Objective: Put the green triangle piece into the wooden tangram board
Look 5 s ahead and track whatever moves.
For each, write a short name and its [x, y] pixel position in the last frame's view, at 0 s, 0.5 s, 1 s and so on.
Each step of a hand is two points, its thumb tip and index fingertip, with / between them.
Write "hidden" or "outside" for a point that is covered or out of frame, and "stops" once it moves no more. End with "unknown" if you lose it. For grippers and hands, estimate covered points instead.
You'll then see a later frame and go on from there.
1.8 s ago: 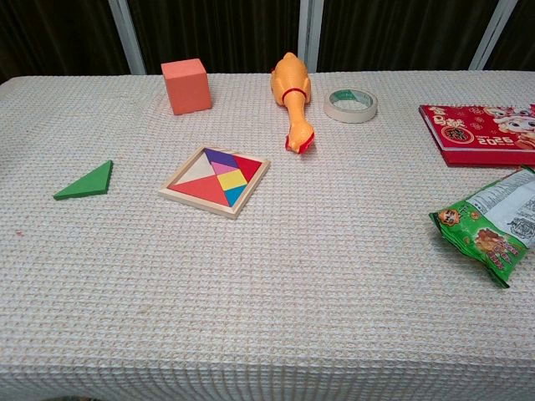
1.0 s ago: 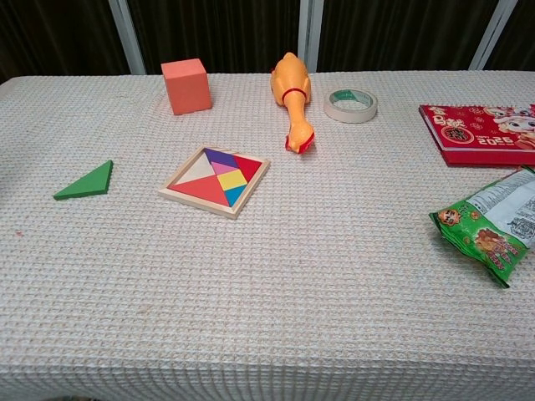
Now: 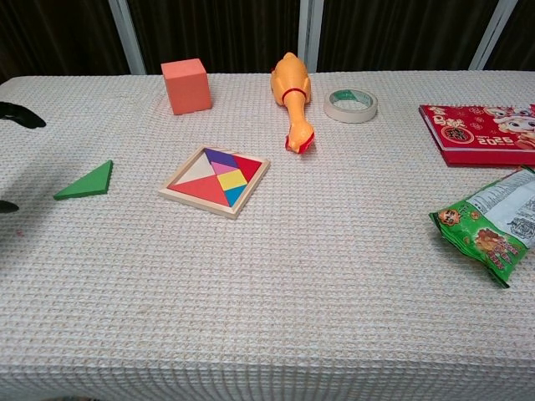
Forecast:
green triangle piece: [89, 183] [89, 183] [89, 183] [89, 183] [89, 183] [89, 183] [89, 183] [88, 183] [94, 166] [140, 158] [168, 157]
robot hand: [18, 208]/[44, 125] [60, 206]/[74, 147] [98, 189]/[92, 159] [109, 182]/[90, 165] [107, 195]/[89, 169] [109, 203]/[93, 171] [106, 196]/[93, 171] [104, 192]/[91, 172] [102, 182]/[99, 155] [146, 175]/[145, 146] [173, 174]/[172, 144]

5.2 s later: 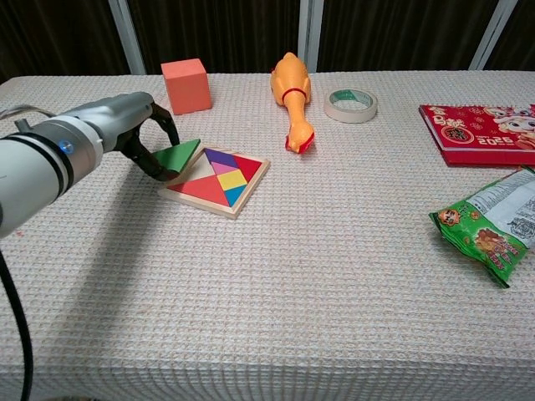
green triangle piece: [173, 158] [190, 159] [189, 159] [186, 162] [181, 163] [180, 159] [181, 156] [184, 161] [190, 168] stops
robot hand: [178, 175]/[176, 145] [194, 177]/[192, 147] [193, 177]/[192, 147] [191, 179]/[189, 151] [190, 178]/[185, 152] [191, 172]/[184, 149] [194, 169]/[184, 146] [199, 171]/[186, 150] [209, 174]/[191, 156] [214, 171]/[193, 154] [214, 172]/[198, 139]

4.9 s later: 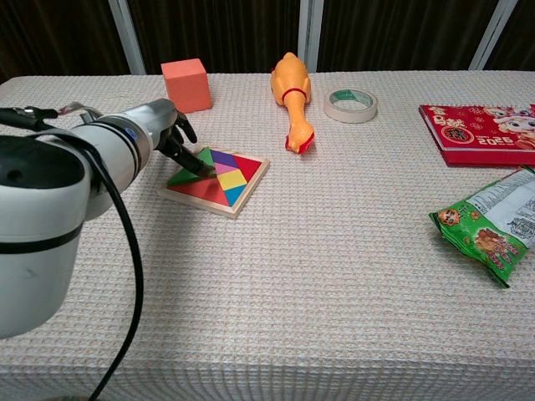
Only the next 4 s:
robot hand: [215, 171]/[196, 141] [211, 174]/[216, 123] [206, 178]/[220, 123] [204, 177]/[216, 123] [210, 172]/[219, 117] [227, 155]/[231, 97] [225, 157]/[225, 102] [208, 149]/[210, 92] [212, 154]/[213, 96]

